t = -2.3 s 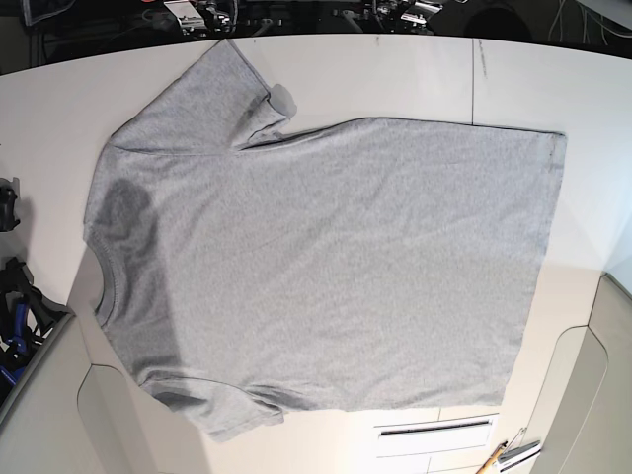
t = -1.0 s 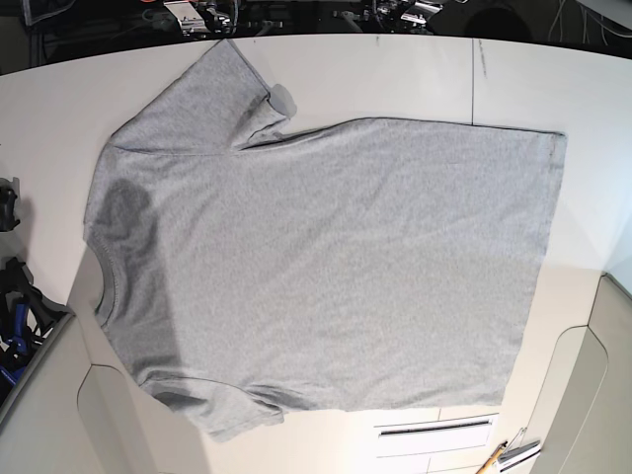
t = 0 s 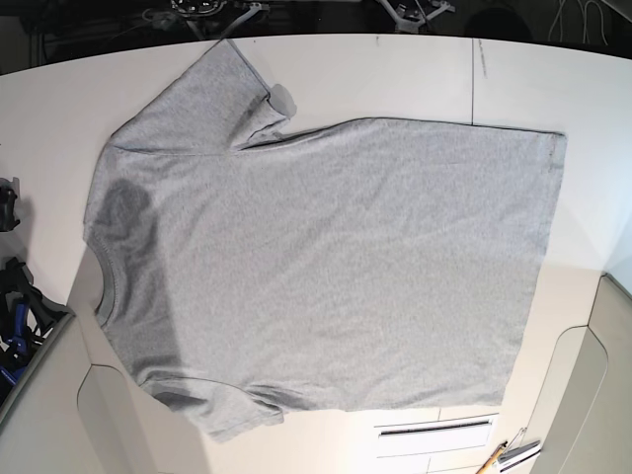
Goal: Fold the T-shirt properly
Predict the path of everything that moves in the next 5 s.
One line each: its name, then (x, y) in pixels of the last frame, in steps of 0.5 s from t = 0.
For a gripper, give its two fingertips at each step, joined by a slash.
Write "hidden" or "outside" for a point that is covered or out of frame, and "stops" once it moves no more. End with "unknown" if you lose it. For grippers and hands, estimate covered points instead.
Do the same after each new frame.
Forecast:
robot's left gripper: (381, 17)/(381, 17) outside outside outside (496, 38)/(496, 38) (501, 98)/(500, 98) (515, 140)/(492, 124) (514, 147)/(491, 131) (513, 146)/(490, 130) (513, 145)/(490, 129) (514, 162)/(490, 145)
robot's right gripper: (240, 22)/(240, 22) outside outside outside (130, 85)/(130, 85) (116, 134)/(106, 132) (71, 140)/(45, 130) (83, 128)/(71, 114) (98, 145)/(89, 130) (127, 169)/(114, 155) (124, 156)/(122, 155)

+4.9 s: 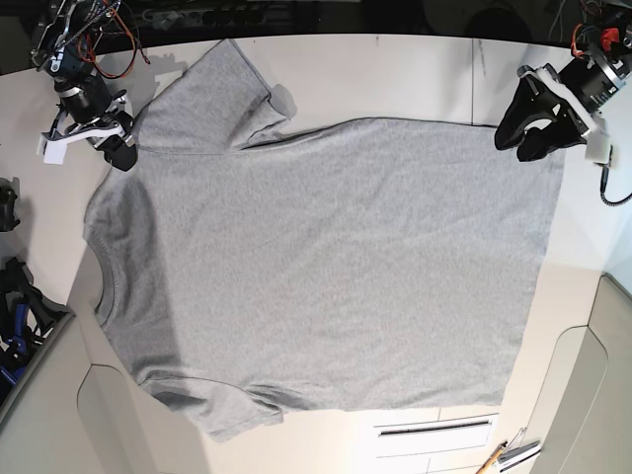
grey T-shirt: (314, 253) (314, 253) (314, 253) (314, 253) (314, 253) (314, 253) (315, 248) (318, 227) (323, 194) (327, 196) (325, 210)
robot's left gripper: (513, 155)/(490, 138) (547, 178)/(525, 174) (613, 182)/(596, 187) (597, 145)/(588, 156) (544, 155)/(533, 161) (537, 152)/(523, 155) (534, 146)/(532, 146) (568, 135)/(567, 136) (594, 86)/(594, 87) (604, 95)/(603, 95) (581, 142)/(580, 143)
robot's right gripper: (124, 156)/(122, 155) (124, 157)/(122, 156) (123, 157)/(122, 156) (123, 157)/(122, 156) (123, 157)/(122, 156) (123, 157)/(122, 156) (124, 157)/(122, 156) (110, 134)/(108, 133) (100, 94)/(98, 93) (94, 102)/(92, 101) (82, 156)/(79, 155)

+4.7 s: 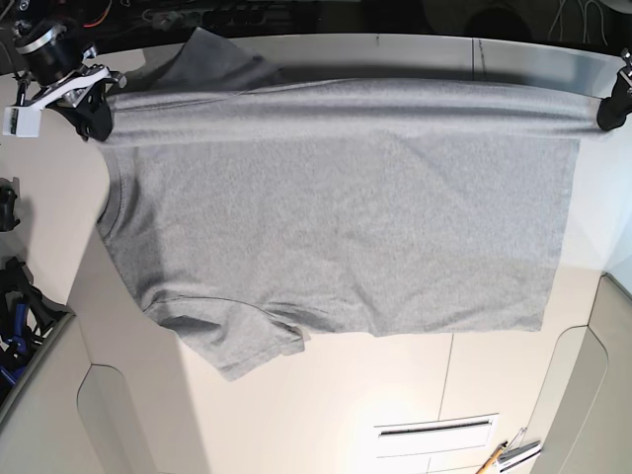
grey T-shirt: (327, 205) (324, 213) (327, 217) (333, 224) (334, 225) (329, 225) stops
robot's left gripper: (607, 125)/(606, 126) (575, 155)/(574, 155) (601, 166)/(600, 167) (608, 172)/(607, 172) (611, 174)/(610, 174) (581, 183)/(579, 183) (591, 188)/(576, 185) (629, 205)/(616, 205) (630, 207)/(618, 208) outside outside
robot's right gripper: (90, 131)/(87, 130) (88, 156)/(85, 156) (96, 155)/(94, 154) (130, 179)/(127, 179) (147, 168)/(145, 167) (140, 168)/(137, 167) (152, 170)/(124, 167) (136, 197)/(105, 196) (145, 116)/(115, 115) (186, 83)/(161, 79) (224, 74)/(200, 72)

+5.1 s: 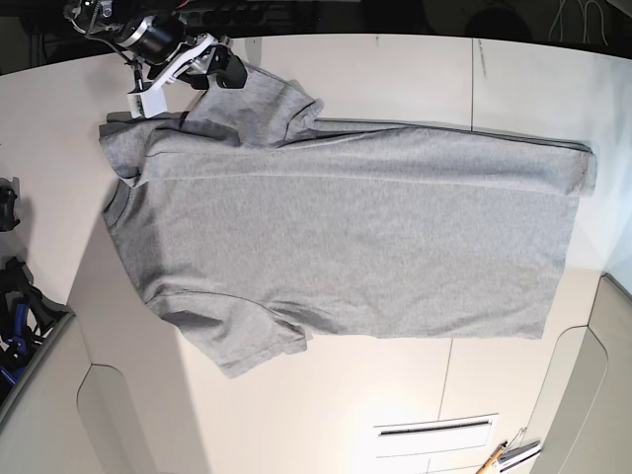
grey T-shirt: (329, 225) (330, 228) (331, 230) (331, 231) (331, 232) (331, 232) (331, 232) (331, 232) (331, 227) (332, 213) (336, 192)
robot's left gripper: outside outside outside outside outside outside outside/(630, 221) (549, 207)/(548, 207) (542, 178)/(541, 177) (540, 145)/(539, 144) (553, 102)/(552, 102)
robot's right gripper: (236, 72)/(212, 71) (239, 70)/(238, 70) (248, 145)/(247, 145) (231, 234)/(230, 234) (224, 277)/(223, 277) (230, 281)/(211, 284) (190, 242)/(190, 242) (120, 191)/(120, 191) (125, 159)/(125, 159) (113, 136)/(112, 136) (113, 100)/(113, 100)

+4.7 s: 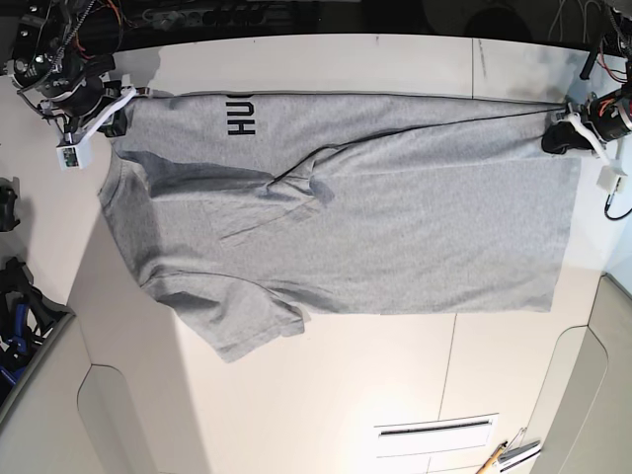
grey T-shirt: (332, 207) (339, 181) (343, 166) stops
robot's left gripper: (540, 128)/(539, 127) (560, 95)/(559, 95) (596, 138)/(595, 138) (616, 160)/(609, 160) (616, 160)/(609, 159) (616, 160)/(609, 160) (624, 174)/(615, 174) outside/(617, 242) (596, 275)/(582, 282) (581, 257)/(570, 269) (565, 256)/(552, 265)
robot's right gripper: (115, 119)/(115, 119) (114, 90)/(114, 90) (104, 121)/(104, 121) (84, 232)/(56, 235) (119, 247)/(94, 245) (156, 241)/(134, 239) (157, 234)/(156, 234) stops

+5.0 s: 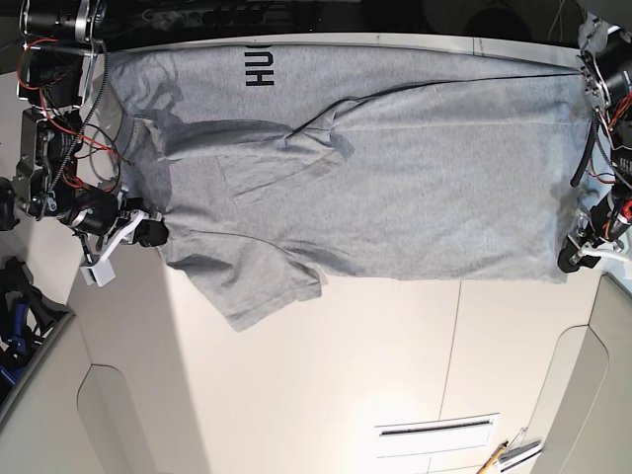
grey T-shirt: (343, 166) (343, 166) (343, 166) (343, 166) (343, 166) (344, 165) (345, 163) (340, 145) (332, 122) (327, 118) (327, 118)
robot's left gripper: (565, 256)/(552, 265) (561, 252)/(546, 258) (561, 248)/(544, 252) (556, 250)/(540, 254) (553, 256)/(552, 256) (570, 274)/(569, 274) (587, 258)/(586, 259) (607, 210)/(607, 211) (613, 189)/(612, 189) (608, 168)/(607, 168) (613, 178)/(607, 180)
robot's right gripper: (157, 234)/(157, 234) (157, 234)/(157, 234) (157, 234)/(157, 234) (157, 234)/(157, 234) (159, 236)/(158, 236) (155, 249)/(154, 249) (160, 218)/(158, 218) (120, 205)/(119, 205) (121, 164)/(120, 164) (116, 163)/(115, 163) (117, 169)/(98, 173)

